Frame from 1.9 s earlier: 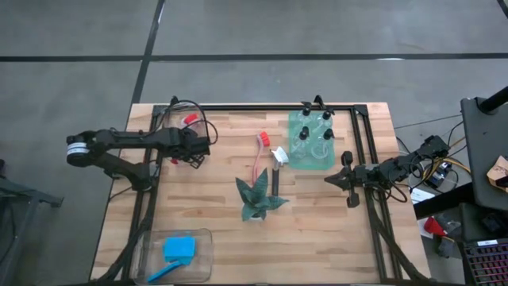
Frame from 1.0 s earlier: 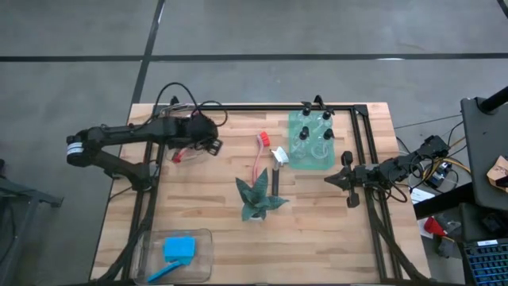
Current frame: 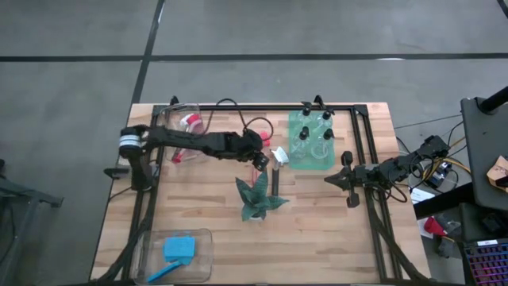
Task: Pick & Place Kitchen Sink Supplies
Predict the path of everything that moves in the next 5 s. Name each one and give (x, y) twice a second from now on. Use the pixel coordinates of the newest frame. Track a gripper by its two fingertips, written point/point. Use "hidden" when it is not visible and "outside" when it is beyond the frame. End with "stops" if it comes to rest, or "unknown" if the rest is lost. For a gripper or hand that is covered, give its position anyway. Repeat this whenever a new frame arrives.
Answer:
pink dish brush with red bristles: (260, 156) (260, 156) (260, 156) (257, 157) (252, 155) (239, 143) (217, 132) (194, 124) (176, 122) (179, 128) (181, 133)
robot's left gripper: (253, 148)/(261, 155) (253, 150)/(261, 157) (251, 155)/(258, 162) (252, 157)/(256, 160) (250, 156)/(251, 157) (243, 143)/(244, 144) (208, 129)/(209, 130) (185, 119)/(186, 120) (174, 120)/(175, 121) (179, 131)/(180, 131) (180, 127)/(184, 129)

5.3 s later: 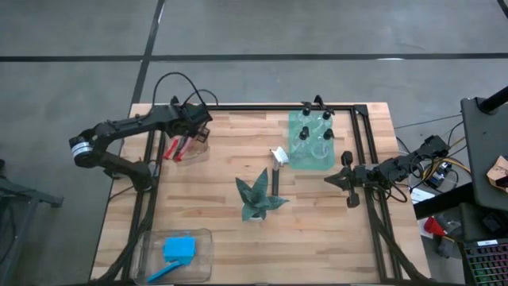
robot's left gripper: (183, 123)/(189, 126) (226, 128)/(235, 133) (253, 147)/(264, 154) (264, 157)/(275, 164) (245, 143)/(256, 152) (226, 139)/(237, 148) (227, 146)/(235, 156) (220, 144)/(228, 154) (223, 142)/(231, 152) (223, 143)/(231, 154) (222, 146)/(229, 157)
robot's right gripper: (324, 180)/(324, 180) (324, 180)/(324, 180) (324, 180)/(324, 180) (324, 180)/(324, 180) (324, 180)/(324, 180) (324, 177)/(324, 177) (333, 182)/(333, 182) (326, 179)/(325, 178) (305, 182)/(308, 177) (285, 163)/(296, 163) (274, 160)/(288, 159)

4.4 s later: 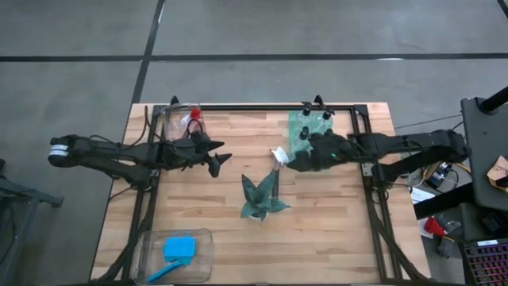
black-handled brush with white bristles: (277, 172) (277, 172) (277, 172) (277, 172) (277, 172) (277, 172) (276, 174) (273, 170) (264, 153) (246, 133) (229, 119)
robot's right gripper: (289, 166)/(298, 166) (277, 156)/(290, 155) (273, 166)/(287, 164) (272, 173)/(286, 171) (271, 180)/(284, 177) (272, 181)/(282, 178) (275, 180)/(278, 179) (273, 177)/(276, 176) (266, 160)/(268, 159) (250, 139)/(252, 137) (234, 128)/(236, 126)

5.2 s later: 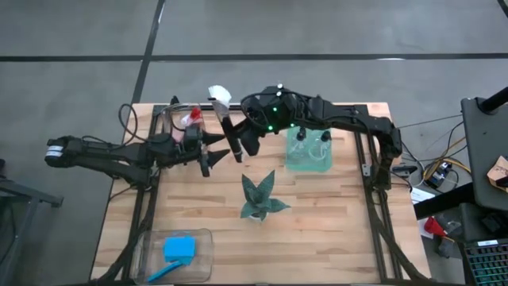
black-handled brush with white bristles: (226, 123) (222, 126) (219, 128) (218, 129) (199, 121) (184, 119) (179, 120) (176, 121) (175, 126) (175, 130) (176, 131)
robot's left gripper: (224, 135)/(229, 148) (228, 139)/(229, 155) (229, 145)/(230, 151) (229, 146)/(229, 151) (211, 144)/(213, 148) (186, 133)/(190, 136) (175, 129)/(180, 132) (172, 131)/(178, 134) (174, 134)/(180, 137) (171, 133)/(179, 137) (189, 126)/(191, 127)
robot's right gripper: (231, 133)/(233, 130) (225, 139)/(226, 136) (223, 139)/(224, 135) (223, 141)/(225, 134) (237, 149)/(239, 133) (243, 172)/(243, 156) (246, 187)/(246, 172) (247, 195)/(247, 180) (248, 196)/(248, 182) (251, 196)/(250, 183) (250, 183)/(250, 177)

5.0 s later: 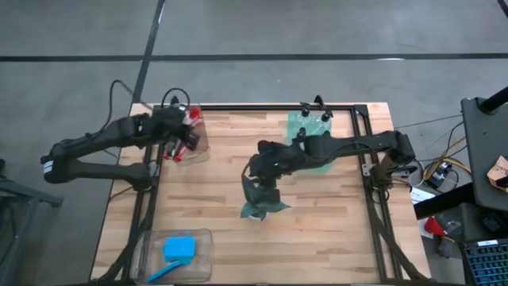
robot's left gripper: (189, 126)/(191, 127) (221, 159)/(221, 159) (203, 174)/(203, 174) (189, 171)/(189, 171) (193, 175)/(193, 175) (195, 160)/(195, 160) stops
robot's right gripper: (250, 183)/(250, 177) (253, 170)/(253, 170) (284, 171)/(284, 171) (308, 168)/(308, 168) (315, 172)/(315, 172) (324, 166)/(324, 166) stops

